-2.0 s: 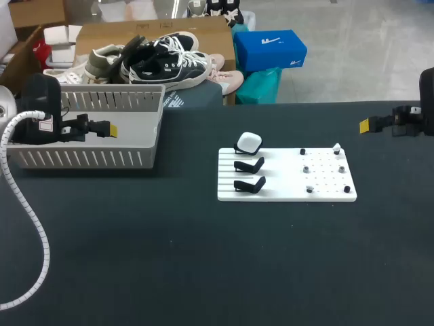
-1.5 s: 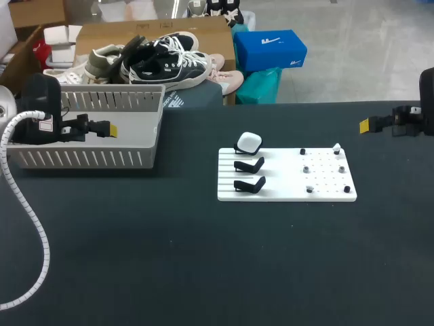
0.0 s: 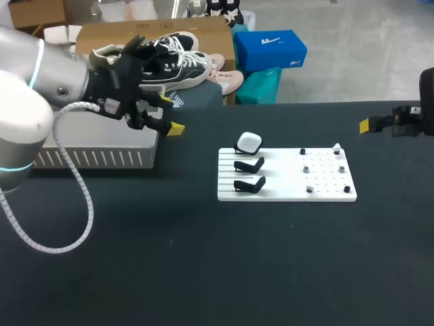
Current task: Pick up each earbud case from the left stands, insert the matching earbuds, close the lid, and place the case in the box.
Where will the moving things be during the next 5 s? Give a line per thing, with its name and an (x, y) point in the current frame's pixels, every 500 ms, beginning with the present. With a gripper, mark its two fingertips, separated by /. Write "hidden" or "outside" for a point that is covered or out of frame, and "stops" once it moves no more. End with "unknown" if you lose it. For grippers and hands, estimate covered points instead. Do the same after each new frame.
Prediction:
white earbud case: (249, 143) (249, 143) (249, 143) (249, 143) (249, 143) (249, 143) (249, 143) (249, 143) (249, 141) (247, 133) (243, 122)
robot's left gripper: (171, 107)/(181, 130) (201, 112)/(205, 136) (218, 121)/(220, 142) (227, 130)/(229, 142) (235, 133)/(236, 146) (240, 135)/(241, 148) (245, 137)/(245, 150) (246, 138)/(247, 148) (247, 140)/(248, 148) (247, 139)/(247, 145) (241, 123)/(242, 128)

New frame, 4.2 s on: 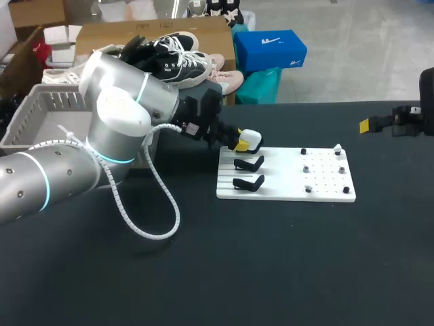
white earbud case: (250, 140) (245, 128) (240, 123) (235, 127) (235, 132) (236, 137) (244, 143) (252, 148) stops
robot's left gripper: (247, 140)/(248, 146) (244, 134)/(245, 140) (238, 121)/(238, 127) (236, 128)/(235, 136) (234, 135)/(233, 144) (233, 135)/(233, 144) (242, 145)/(242, 154) (251, 148)/(251, 156) stops
robot's right gripper: (363, 129)/(392, 131) (363, 129)/(392, 131) (363, 129)/(392, 131) (363, 129)/(392, 131) (363, 129)/(392, 131) (363, 129)/(392, 131) (360, 132)/(390, 134) (332, 149)/(360, 143) (302, 158)/(330, 149) (281, 162)/(310, 153) (265, 165)/(294, 155)

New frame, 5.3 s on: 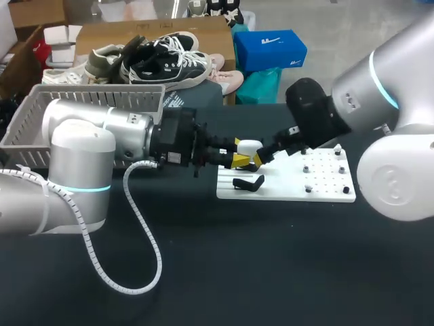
robot's right gripper: (258, 162)/(287, 152) (256, 158)/(286, 148) (253, 156)/(284, 146) (254, 153)/(285, 144) (256, 140)/(287, 130) (303, 130)/(336, 114) (326, 144)/(362, 125) (326, 151)/(356, 136) (332, 151)/(348, 144) stops

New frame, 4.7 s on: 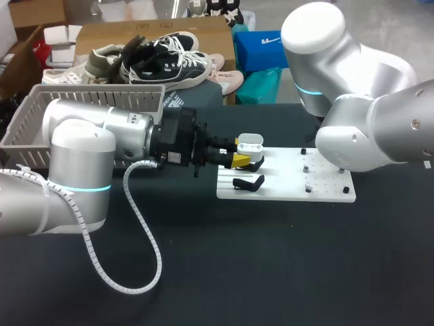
robot's right gripper: (336, 151)/(348, 146) (336, 151)/(346, 147) (335, 153)/(345, 148) (338, 151)/(343, 149) (339, 149)/(344, 147) (335, 139)/(341, 136) (307, 140)/(314, 137) (286, 151)/(293, 148) (284, 152)/(291, 149) (274, 150)/(282, 148) (272, 147)/(280, 146)

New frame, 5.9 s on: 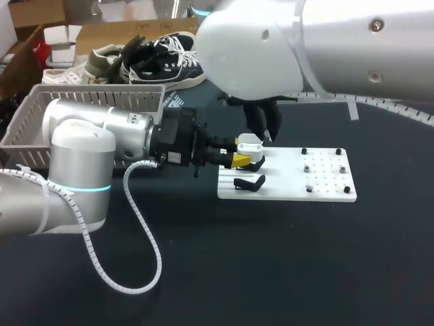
white earbud: (268, 136) (267, 138) (265, 140) (263, 141) (261, 142) (260, 144) (261, 145) stops
robot's right gripper: (266, 138)/(274, 138) (267, 137)/(274, 137) (267, 141)/(274, 141) (263, 143)/(270, 143) (261, 144)/(268, 145) (259, 145)/(266, 146) (261, 147)/(267, 148) (256, 149)/(270, 150) (256, 142)/(271, 144) (281, 146)/(301, 149) (294, 157)/(327, 163)

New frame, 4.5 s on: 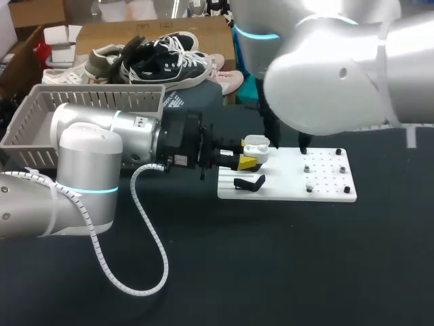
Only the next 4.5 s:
white earbud: (309, 186) (309, 186) (309, 186) (309, 186) (309, 186) (309, 186) (309, 186) (309, 186) (309, 186) (314, 178)
robot's right gripper: (281, 146)/(301, 149) (294, 157)/(327, 163) (307, 169)/(327, 177) (306, 180)/(324, 188) (306, 181)/(321, 190) (304, 184)/(317, 192) (304, 185)/(314, 192) (306, 187)/(312, 191) (307, 188)/(313, 191) (311, 180)/(316, 184)

